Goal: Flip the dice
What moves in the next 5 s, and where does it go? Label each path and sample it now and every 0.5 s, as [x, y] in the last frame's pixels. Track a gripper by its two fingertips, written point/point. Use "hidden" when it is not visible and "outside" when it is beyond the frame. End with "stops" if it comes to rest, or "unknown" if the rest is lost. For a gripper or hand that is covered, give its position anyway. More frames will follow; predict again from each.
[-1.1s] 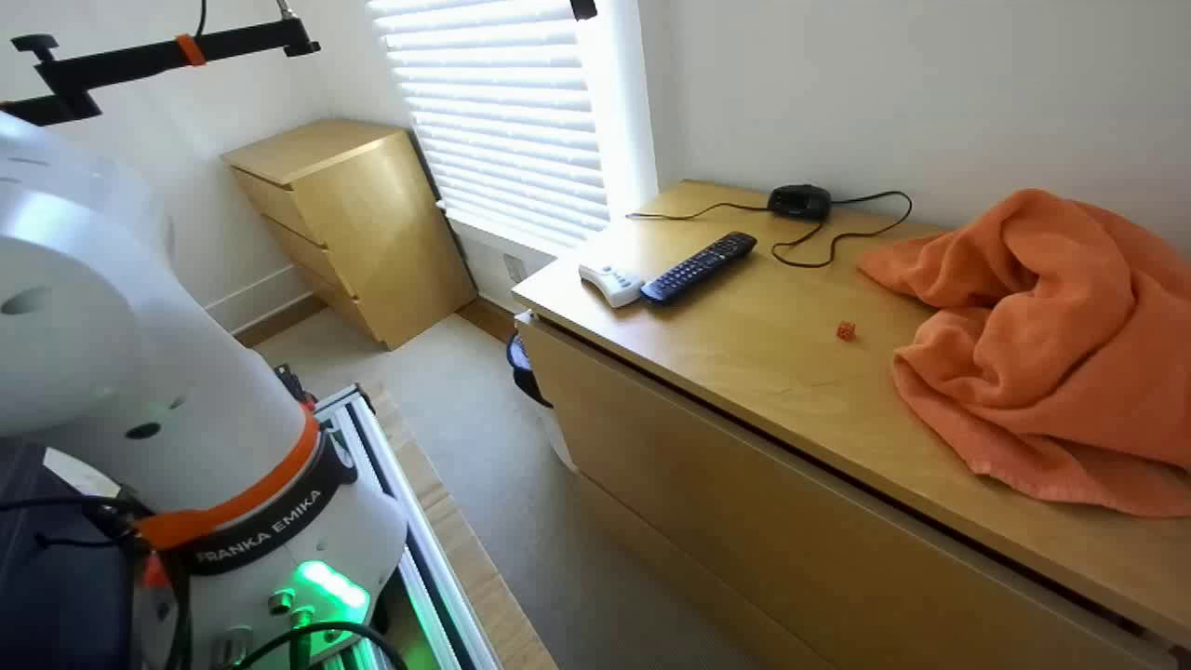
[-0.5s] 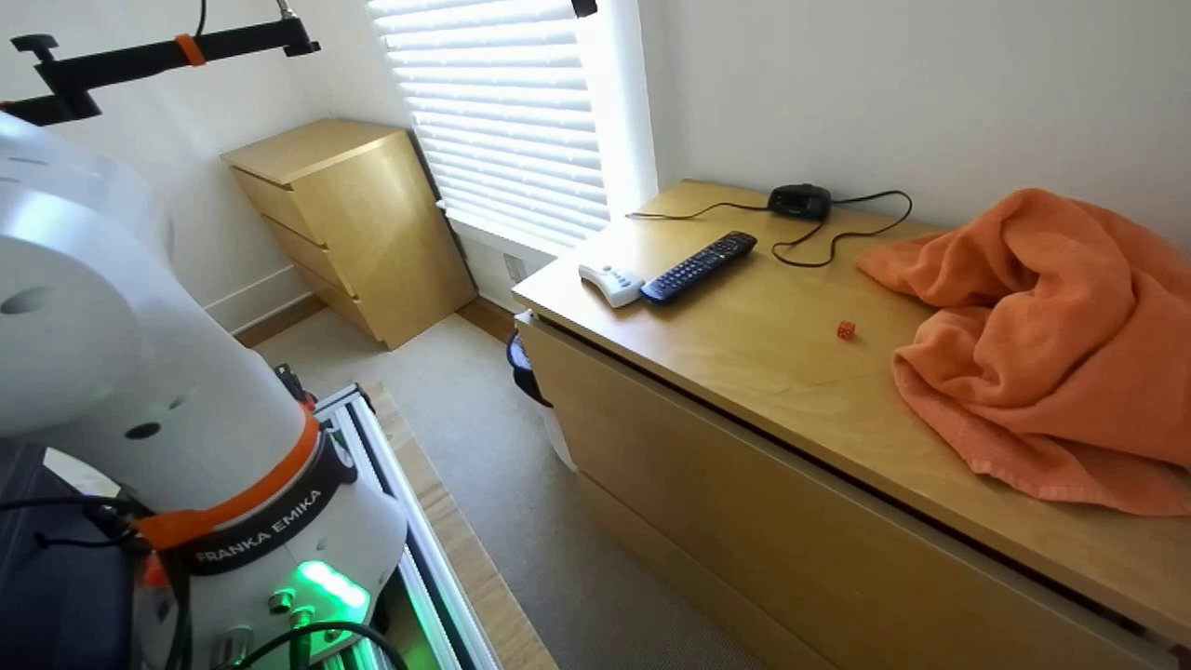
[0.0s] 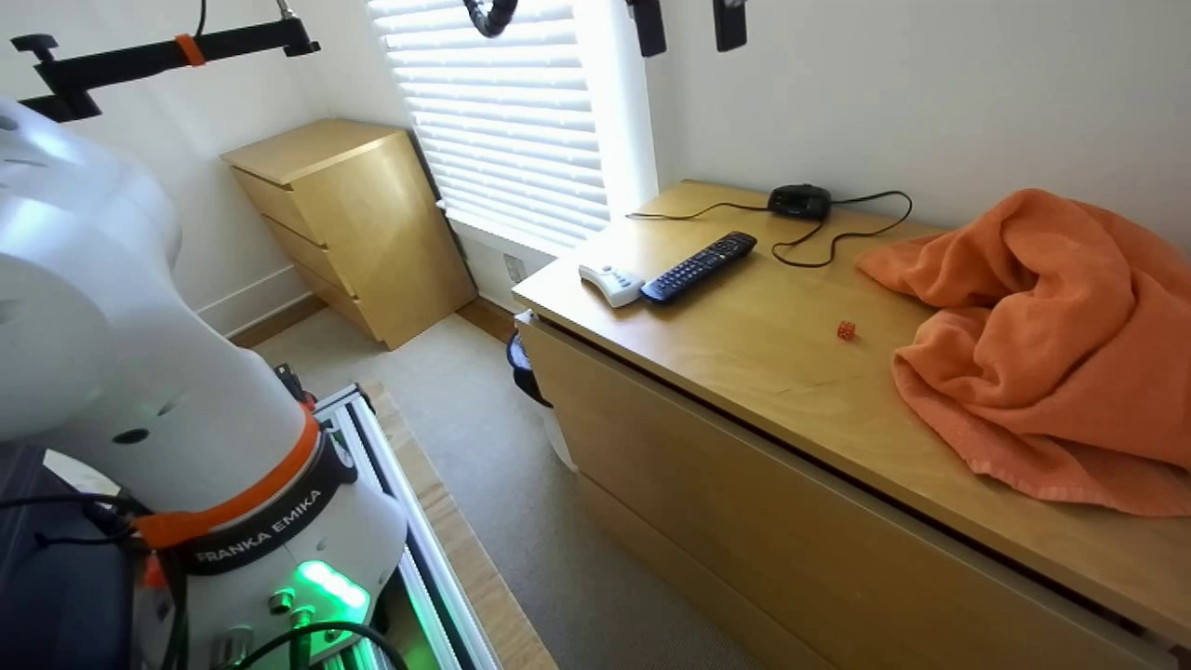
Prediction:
gripper: [734, 46]/[659, 55] [807, 175]/[756, 148] [838, 223]/[799, 185] [822, 278]/[812, 226] [830, 323]/[841, 268] [843, 342]/[862, 292] [837, 352]/[862, 308] [838, 350]/[863, 312] [844, 337]/[853, 325] [841, 329]/[846, 321] [830, 301]/[834, 294]

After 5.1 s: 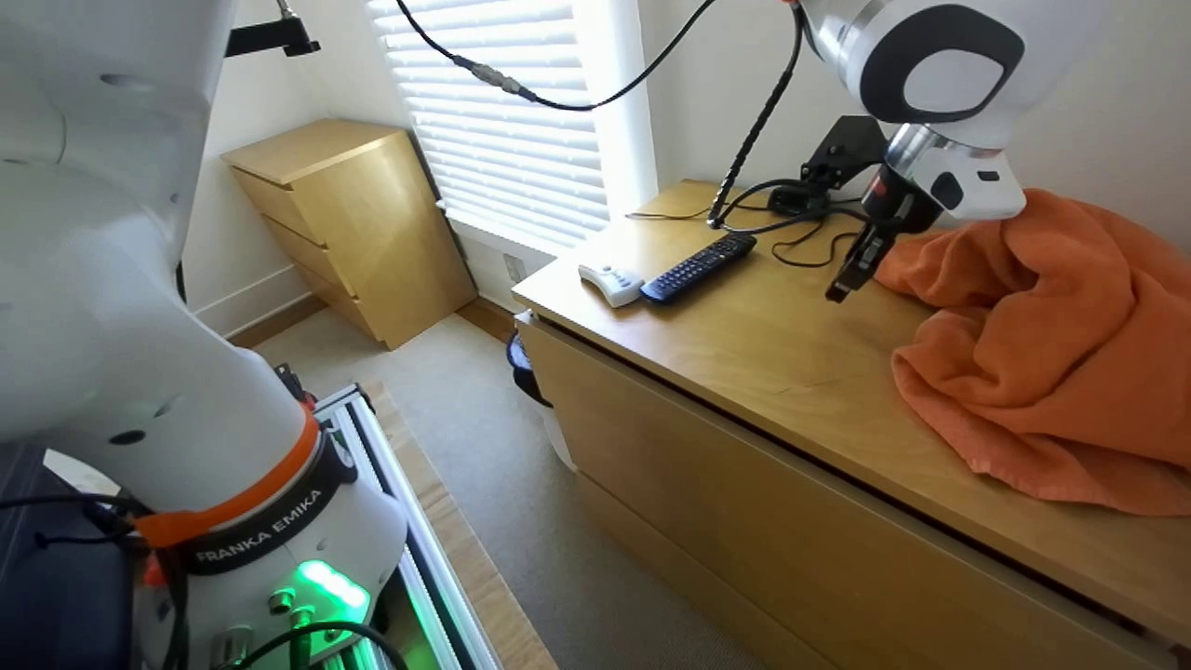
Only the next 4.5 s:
gripper: [834, 301]/[837, 294] [849, 308]/[850, 301] [848, 314]/[849, 307] [846, 318]/[847, 311] [856, 323]/[857, 317] [859, 324]/[860, 318] [854, 334]/[857, 312] [852, 321]/[860, 288] [848, 292]/[865, 260] [847, 279]/[874, 246]

